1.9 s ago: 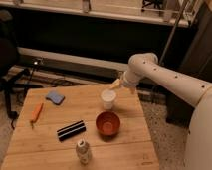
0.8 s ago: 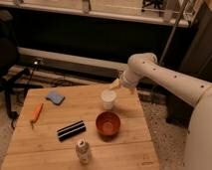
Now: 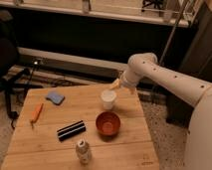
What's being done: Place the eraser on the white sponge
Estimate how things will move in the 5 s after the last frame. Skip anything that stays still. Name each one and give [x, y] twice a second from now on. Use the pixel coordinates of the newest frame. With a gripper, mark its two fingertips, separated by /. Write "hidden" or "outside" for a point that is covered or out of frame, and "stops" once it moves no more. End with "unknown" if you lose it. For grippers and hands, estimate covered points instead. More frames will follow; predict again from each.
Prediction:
robot's right gripper: [127, 93]/[108, 90] [125, 93]/[105, 93] [108, 98]/[90, 110] [88, 107]/[75, 129] [74, 114]/[66, 139] [75, 113]/[70, 136] [75, 113]/[71, 136] [70, 113]/[74, 137] [66, 115]/[73, 138] [68, 117]/[76, 138] [69, 118]/[77, 137]

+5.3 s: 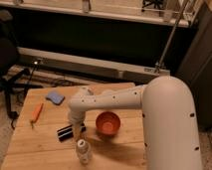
black eraser with white stripes: [72, 131] [70, 129] [63, 125] [56, 114] [54, 100] [56, 94] [57, 94] [57, 94] [57, 93] [56, 92] [55, 92]
robot's right gripper: [69, 120]/[76, 136] [69, 122]/[74, 134] [64, 122]/[67, 128] [55, 112]/[57, 118] [56, 98]/[57, 104] [58, 94]/[58, 100] [58, 94]/[59, 99] [58, 94]/[58, 99] [58, 93]/[59, 98] [56, 91]/[56, 96] [56, 91]/[57, 95]

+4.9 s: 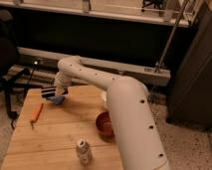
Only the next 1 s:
black eraser with white stripes: [55, 91] [55, 93] [53, 96]
robot's right gripper: [56, 91]/[57, 95] [56, 92]/[57, 98] [52, 88]/[57, 104]

